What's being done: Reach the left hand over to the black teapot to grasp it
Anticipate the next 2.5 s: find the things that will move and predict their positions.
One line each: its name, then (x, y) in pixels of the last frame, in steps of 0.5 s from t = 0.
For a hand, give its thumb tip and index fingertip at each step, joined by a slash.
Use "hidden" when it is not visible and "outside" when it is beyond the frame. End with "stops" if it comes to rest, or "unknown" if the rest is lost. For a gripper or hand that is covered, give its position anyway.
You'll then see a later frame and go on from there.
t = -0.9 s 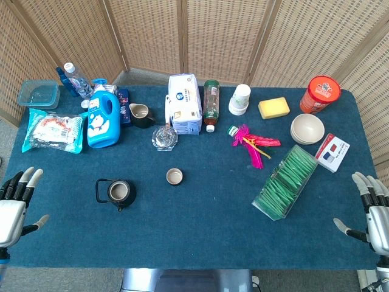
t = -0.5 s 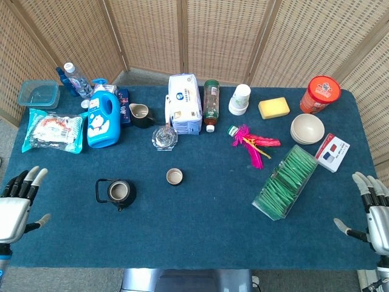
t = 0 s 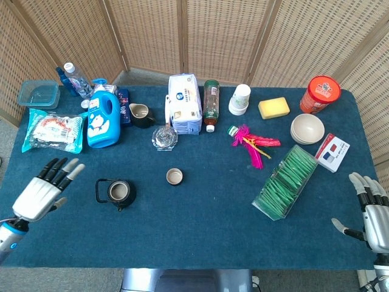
black teapot: (119, 193) (120, 193) (122, 193) (127, 192) (120, 190) (125, 179)
left hand: (66, 199)/(84, 165) (93, 195)/(115, 167) (109, 189)/(127, 167) (114, 190)/(123, 179) (114, 186)/(121, 180) (123, 170)/(129, 165)

